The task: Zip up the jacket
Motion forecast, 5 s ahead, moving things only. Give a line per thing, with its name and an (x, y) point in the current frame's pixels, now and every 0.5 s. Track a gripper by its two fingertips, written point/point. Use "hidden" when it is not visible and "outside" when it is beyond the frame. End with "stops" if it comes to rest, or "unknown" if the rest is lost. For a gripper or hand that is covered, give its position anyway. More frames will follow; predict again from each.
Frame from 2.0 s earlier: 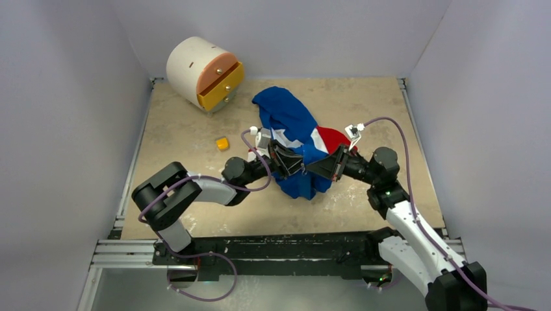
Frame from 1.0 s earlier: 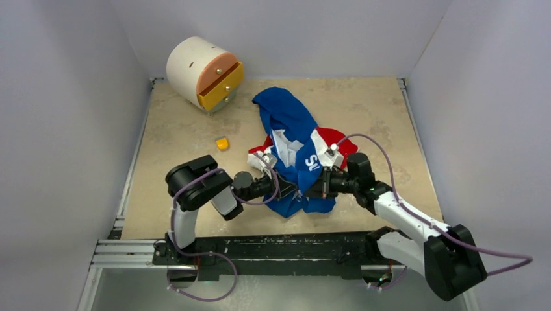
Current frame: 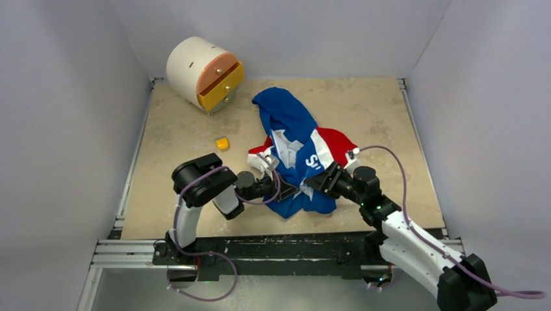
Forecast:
blue, red and white jacket: (299, 154) (299, 152) (302, 135) (305, 101) (308, 104) (310, 119) stops
robot's left gripper: (299, 188)/(299, 189) (296, 189)/(296, 190) (285, 129)/(286, 130) (289, 30)/(290, 30) (283, 140)/(284, 141) (285, 181)/(286, 181) (285, 183)/(286, 184) (285, 184)/(286, 184) (285, 184)/(286, 184) (285, 184)/(286, 184) (286, 176)/(287, 176)
robot's right gripper: (305, 180)/(312, 185) (314, 183)/(314, 183) (327, 111)/(327, 111) outside (312, 137)/(312, 137) (314, 191)/(321, 194) (313, 193)/(329, 200) (308, 187)/(324, 189) (308, 185)/(322, 185) (315, 187)/(315, 187) (302, 179)/(302, 179)

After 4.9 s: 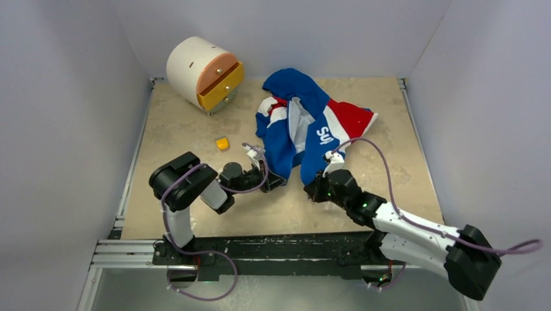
blue, red and white jacket: (309, 122) (306, 124) (302, 135) (298, 141) (289, 153) stops
robot's left gripper: (286, 180)/(287, 180) (286, 163)/(286, 164) (289, 141)/(289, 141) (288, 134)/(288, 135) (290, 136)/(290, 137) (292, 137)/(292, 138) (290, 135)/(290, 136) (289, 135)/(289, 136) (292, 138)/(292, 139) stops
robot's right gripper: (305, 187)/(305, 187) (300, 164)/(300, 164) (299, 148)/(299, 148) (298, 140)/(298, 140) (300, 133)/(300, 133) (297, 133)/(297, 133) stops

